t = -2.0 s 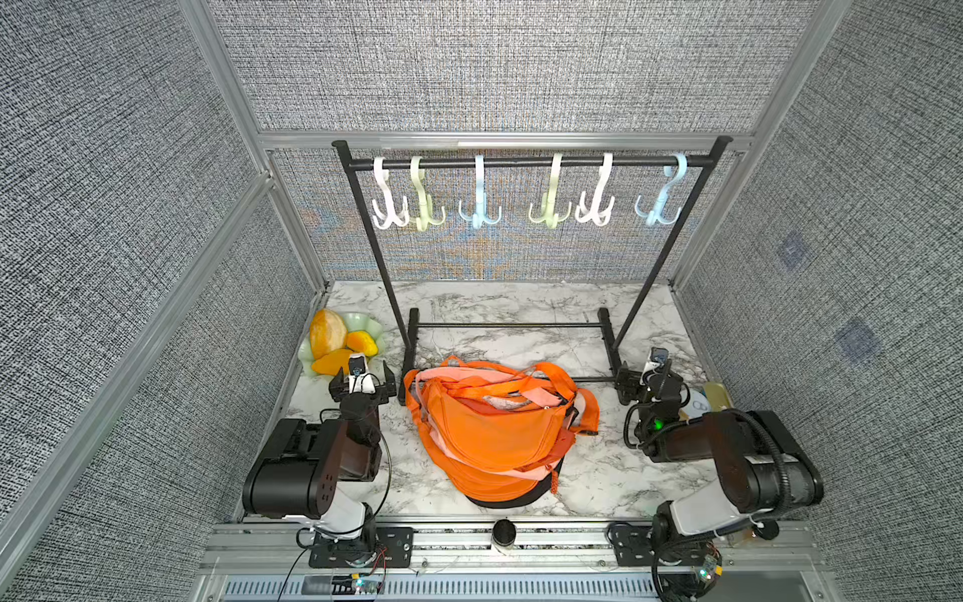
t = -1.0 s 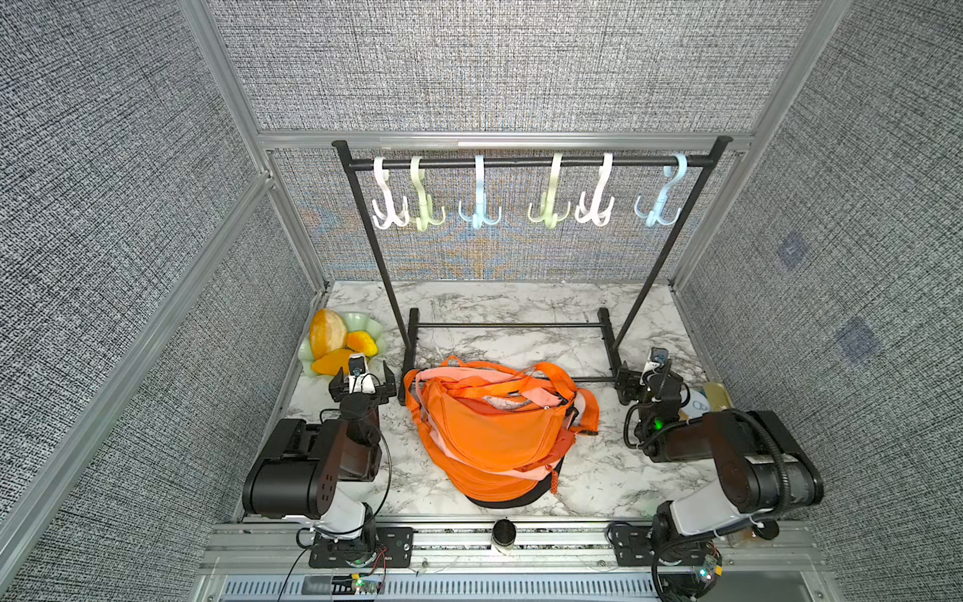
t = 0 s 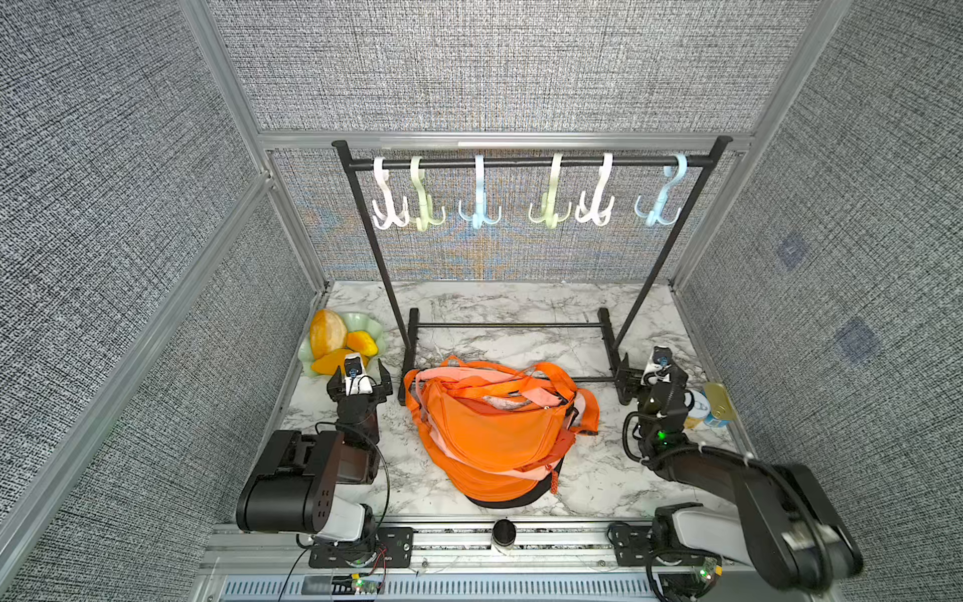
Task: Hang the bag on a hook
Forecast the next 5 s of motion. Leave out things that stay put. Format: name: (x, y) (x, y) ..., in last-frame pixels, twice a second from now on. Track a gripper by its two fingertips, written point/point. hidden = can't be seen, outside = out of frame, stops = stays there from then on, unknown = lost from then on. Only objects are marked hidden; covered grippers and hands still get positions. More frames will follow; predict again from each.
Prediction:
bright orange sling bag: (498, 430) (498, 430) (498, 430) (498, 430) (499, 424) (509, 406) (529, 382) (549, 358) (561, 342) (548, 346) (549, 352)
left gripper: (336, 367)/(379, 360) (360, 346)/(391, 340) (384, 334)/(405, 329) (402, 350)/(419, 346) (405, 352)/(420, 350) (424, 348)/(439, 346) (474, 344)/(484, 345) (523, 340)/(528, 345) (552, 337)/(554, 340) (540, 336)/(542, 340) (539, 342)/(539, 346)
right gripper: (624, 354)/(670, 360) (583, 358)/(614, 376) (534, 384)/(551, 412) (469, 435)/(481, 463) (457, 407)/(470, 433) (481, 399)/(489, 414) (505, 388)/(512, 398) (530, 377)/(535, 383) (542, 376)/(554, 373) (605, 357)/(620, 363) (578, 354)/(587, 379)

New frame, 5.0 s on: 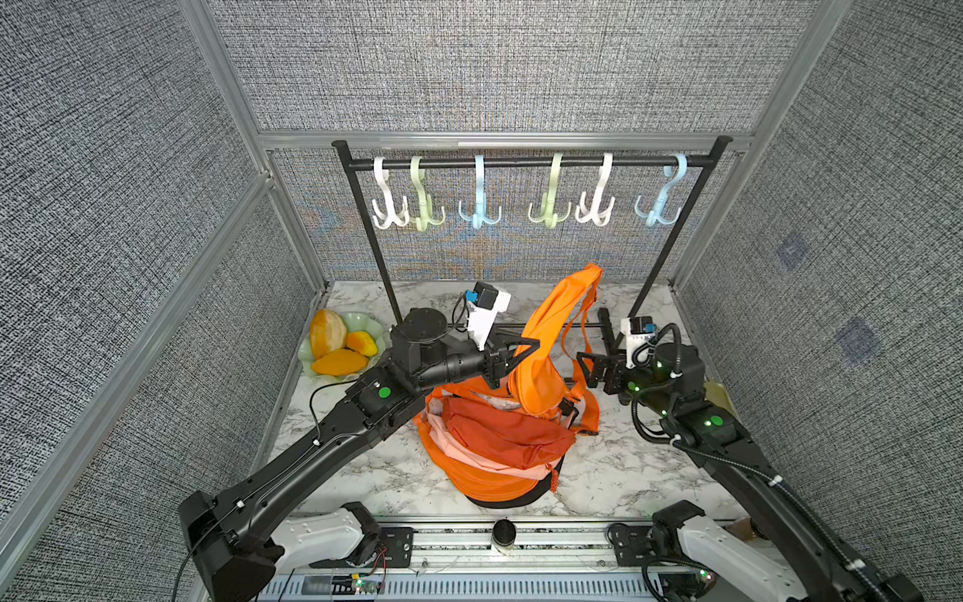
bright orange sling bag: (549, 352) (547, 352) (545, 352) (541, 354) (539, 358) (539, 361) (547, 362) (571, 346) (589, 330) (599, 322) (608, 313)
left gripper: (539, 342)/(539, 346) (535, 341)/(535, 346) (531, 340)/(531, 345) (525, 343)/(526, 348) (520, 351)/(521, 356) (517, 359)/(517, 364) (520, 365)/(520, 369) (541, 353)/(541, 358) (560, 338)/(561, 343) (571, 327)/(572, 332) (582, 316)/(584, 321)
right gripper: (578, 354)/(587, 379) (573, 342)/(582, 365) (567, 329)/(576, 350) (568, 319)/(576, 335) (578, 310)/(584, 319) (591, 298)/(595, 304) (627, 284)/(630, 288) (672, 257)/(674, 262) (685, 241)/(686, 247) (677, 236)/(679, 242) (670, 232)/(671, 238)

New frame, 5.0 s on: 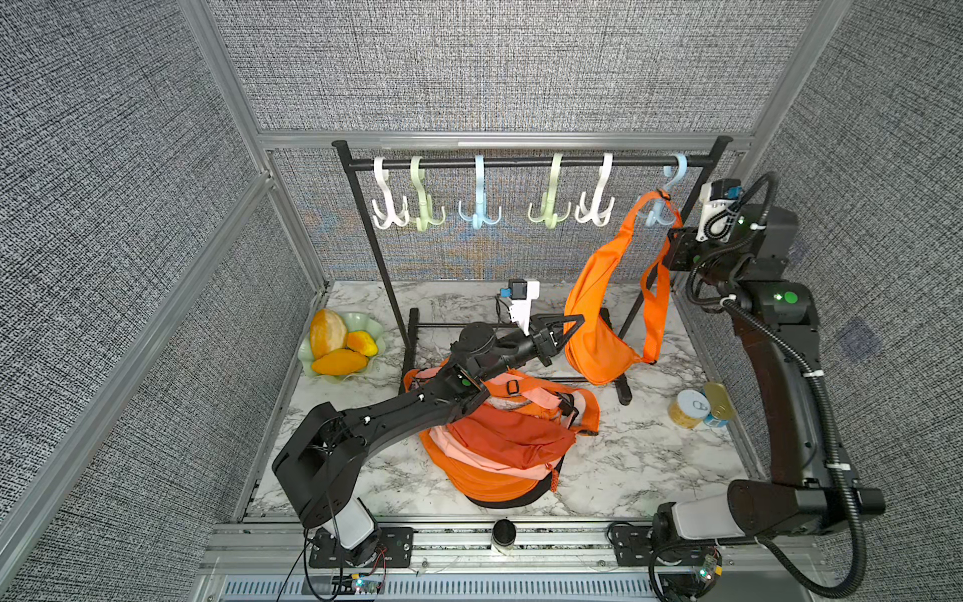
bright orange sling bag: (608, 313) (607, 314) (605, 318) (603, 321) (603, 322) (603, 328) (608, 337) (615, 316) (602, 297) (604, 304) (617, 322)
left gripper: (582, 316)/(584, 321) (584, 314)/(586, 318) (582, 317)/(582, 321) (579, 318)/(579, 323) (579, 317)/(579, 321) (578, 322)/(578, 327) (580, 327)/(583, 334) (560, 331)/(569, 337) (515, 335)/(527, 337) (463, 343)/(478, 343) (438, 358)/(453, 358)
right gripper: (670, 232)/(671, 238) (664, 235)/(666, 241) (662, 237)/(664, 243) (661, 234)/(663, 240) (660, 227)/(661, 233) (657, 232)/(660, 238) (667, 249)/(674, 247) (647, 287)/(661, 289) (576, 358)/(593, 378) (517, 361)/(528, 428) (468, 381)/(484, 429)

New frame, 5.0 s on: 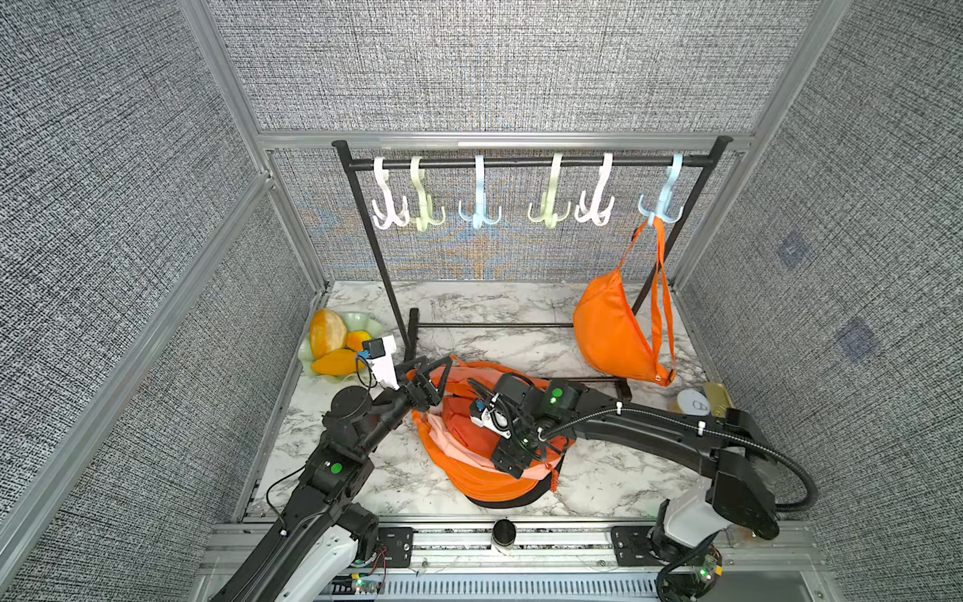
bright orange sling bag: (617, 322) (606, 318) stops
red-orange sling bag: (504, 430) (506, 423) (512, 385) (520, 375) (529, 365) (534, 363) (537, 375) (540, 390) (539, 393) (535, 386) (533, 384)
left gripper: (438, 358)/(453, 358) (427, 366)/(442, 367) (445, 360)/(460, 364) (482, 351)/(495, 357) (518, 343)/(529, 349) (532, 344)/(536, 349) (535, 361)/(536, 366) (537, 382)/(537, 386) (536, 387)/(536, 392) (533, 382)/(533, 386) (529, 381)/(529, 385)
right gripper: (468, 381)/(484, 429) (466, 382)/(484, 412) (519, 396)/(525, 402) (526, 388)/(531, 393) (533, 379)/(537, 384) (531, 381)/(539, 382) (543, 388)/(550, 397) (560, 395)/(565, 414) (564, 395)/(568, 419) (557, 391)/(562, 413) (554, 386)/(560, 407)

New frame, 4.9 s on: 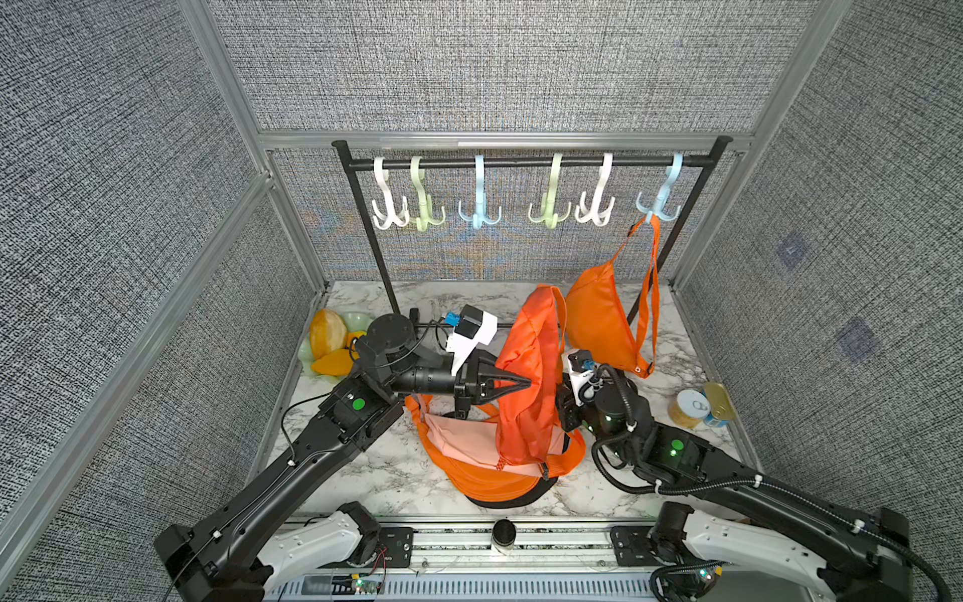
red-orange sling bag: (534, 384) (528, 383) (524, 383) (522, 385) (532, 371) (544, 352) (558, 342) (567, 340) (569, 343) (570, 346) (559, 347)
left gripper: (530, 381)/(530, 385) (525, 381)/(525, 385) (522, 382)/(522, 387) (519, 385)/(519, 390) (522, 379)/(522, 383) (529, 366)/(529, 371) (545, 360)/(545, 364) (557, 363)/(557, 367) (560, 363)/(560, 367) (559, 363)/(559, 367) (545, 346)/(549, 352)
right gripper: (555, 387)/(561, 408) (550, 385)/(556, 405) (547, 383)/(552, 399) (546, 382)/(549, 391) (590, 341)/(592, 347) (628, 289)/(631, 294) (627, 257)/(630, 262) (620, 241)/(623, 245) (610, 247)/(613, 252) (612, 257)/(619, 257) (624, 267)/(636, 266)

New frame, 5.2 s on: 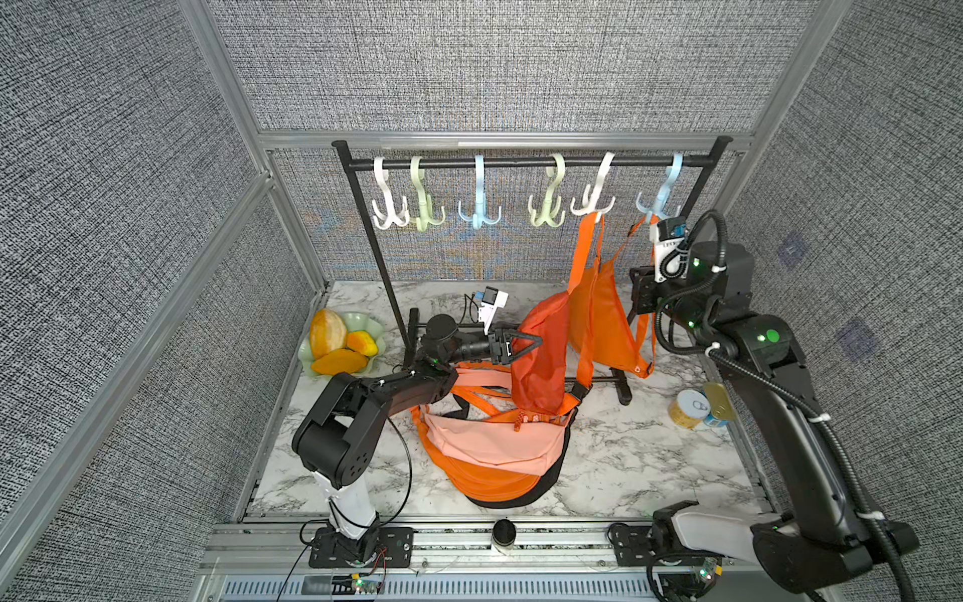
red-orange sling bag: (552, 348) (540, 345) (545, 331) (579, 320) (589, 318) stops
pink sling bag: (491, 432) (491, 432) (491, 432) (491, 432) (491, 432) (490, 432) (487, 432) (486, 427) (515, 376) (520, 362) (532, 365)
left gripper: (536, 334)/(543, 342) (521, 301)/(531, 309) (472, 306)/(490, 314) (449, 313)/(469, 322) (438, 324)/(458, 330) (430, 349)/(448, 351) (418, 361)/(436, 363) (408, 358)/(427, 360) (441, 366)/(462, 373) (495, 364)/(515, 371) (530, 359)/(541, 368)
right gripper: (630, 271)/(643, 271) (579, 334)/(596, 340) (507, 378)/(523, 392) (533, 359)/(548, 379) (546, 359)/(561, 384) (506, 399)/(523, 425) (448, 414)/(465, 448) (453, 402)/(466, 424) (540, 381)/(545, 387) (536, 372)/(541, 378) (531, 378)/(535, 384)

